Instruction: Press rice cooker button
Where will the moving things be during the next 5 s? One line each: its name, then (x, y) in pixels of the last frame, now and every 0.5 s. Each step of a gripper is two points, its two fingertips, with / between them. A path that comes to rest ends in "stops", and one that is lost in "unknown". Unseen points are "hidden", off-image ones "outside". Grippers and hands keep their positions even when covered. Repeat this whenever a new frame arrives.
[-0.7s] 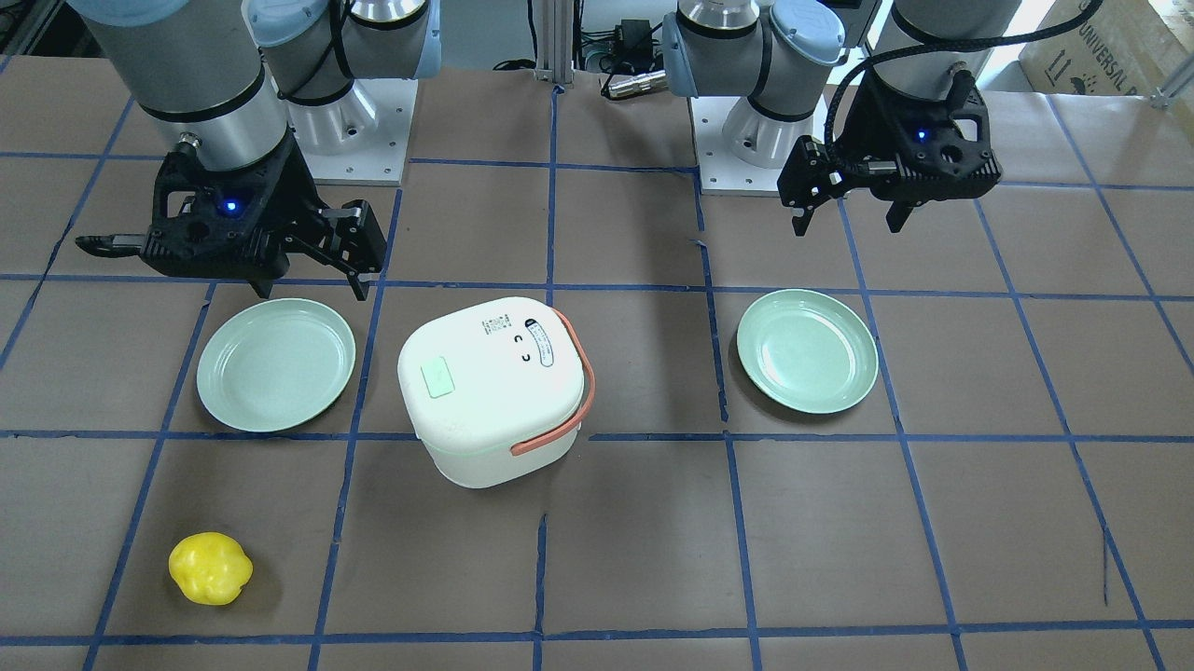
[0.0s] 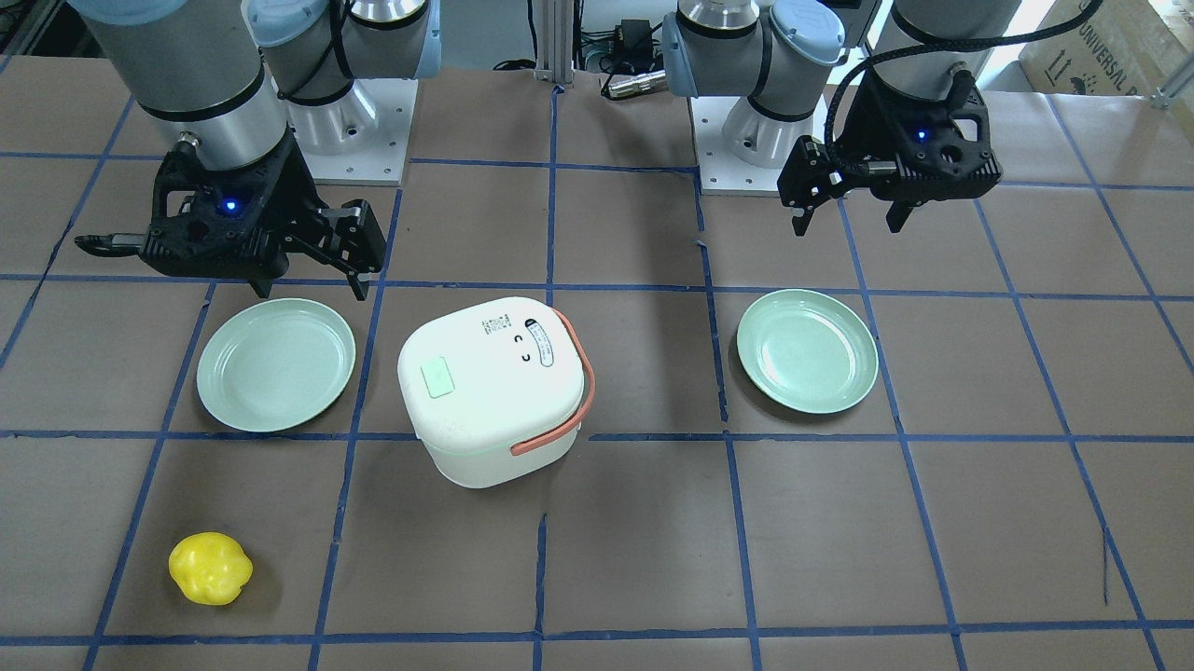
robot's right gripper: (359, 294)/(270, 291) (359, 294)/(270, 291) (358, 294)/(271, 291) (359, 294)/(272, 291) (353, 308)/(311, 308) (390, 348)/(390, 348) (408, 370)/(408, 370) (421, 382)/(421, 382) (426, 386)/(426, 386) stops

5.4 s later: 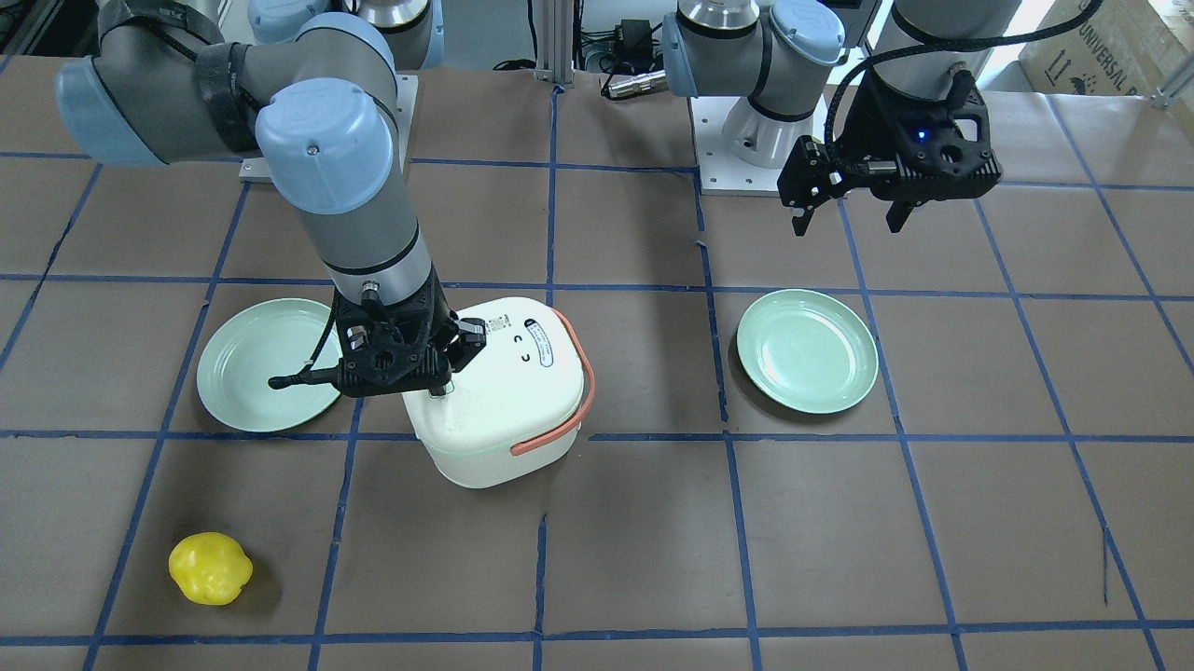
robot's right gripper: (435, 389)/(435, 389) (436, 392)/(436, 392) (430, 379)/(429, 379) (426, 334)/(377, 338) (380, 312)/(282, 313) (348, 305)/(251, 302) (349, 295)/(255, 292) (340, 293)/(245, 288) (333, 293)/(238, 286) (338, 272)/(245, 266) (340, 270)/(247, 264)

